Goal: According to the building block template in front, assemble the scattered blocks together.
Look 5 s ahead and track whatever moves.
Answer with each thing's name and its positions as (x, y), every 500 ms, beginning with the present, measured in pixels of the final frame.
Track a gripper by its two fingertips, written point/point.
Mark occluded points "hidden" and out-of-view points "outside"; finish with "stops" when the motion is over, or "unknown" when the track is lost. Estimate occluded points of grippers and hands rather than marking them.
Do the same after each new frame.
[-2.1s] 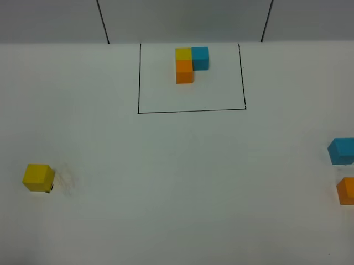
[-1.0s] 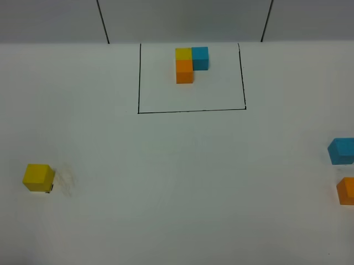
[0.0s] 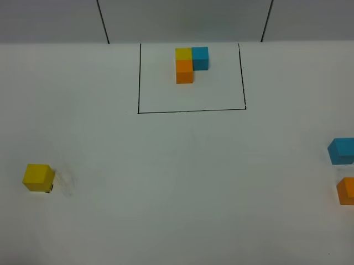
black robot gripper: outside outside outside outside outside (23, 178)/(0, 179) (40, 176)/(11, 178) (51, 179)/(22, 180) (53, 176)/(24, 178) stops

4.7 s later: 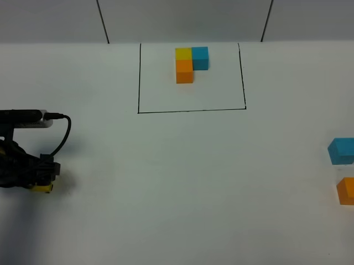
yellow cube: (39, 178) (39, 178) (34, 178) (29, 178) (22, 176) (26, 177) (38, 181) (48, 179) (61, 173) (85, 173) (108, 172)
black robot gripper: (54, 177)/(24, 179) (53, 178)/(26, 179) (48, 178)/(22, 179) (41, 178)/(17, 178) (34, 179)/(11, 175) (36, 184)/(18, 170) (44, 193)/(38, 169) (52, 194)/(51, 165) (65, 188)/(62, 159) (88, 187)/(85, 158) (111, 186)/(108, 158)

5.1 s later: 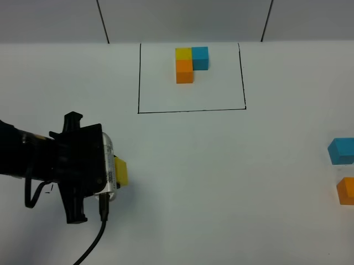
yellow cube: (114, 172) (134, 177) (145, 175) (152, 178) (154, 183) (156, 184) stops
black robot gripper: (117, 185)/(114, 158) (135, 190)/(133, 164) (147, 188)/(145, 163) (155, 191)/(153, 166) (157, 195)/(154, 171) (159, 196)/(156, 172) (161, 197)/(157, 172) (161, 198)/(157, 172) (160, 201)/(156, 166) (158, 191)/(154, 157) (155, 181)/(152, 148)

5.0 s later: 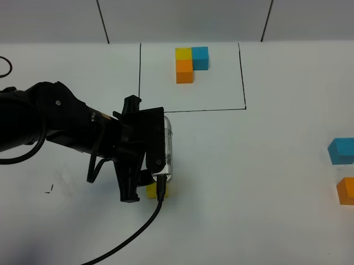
black robot gripper: (155, 180)/(152, 147) (164, 159)/(143, 145) (161, 152)/(132, 154) (132, 144)/(102, 146) (82, 143)/(51, 144) (27, 162)/(11, 163) outside outside outside outside outside

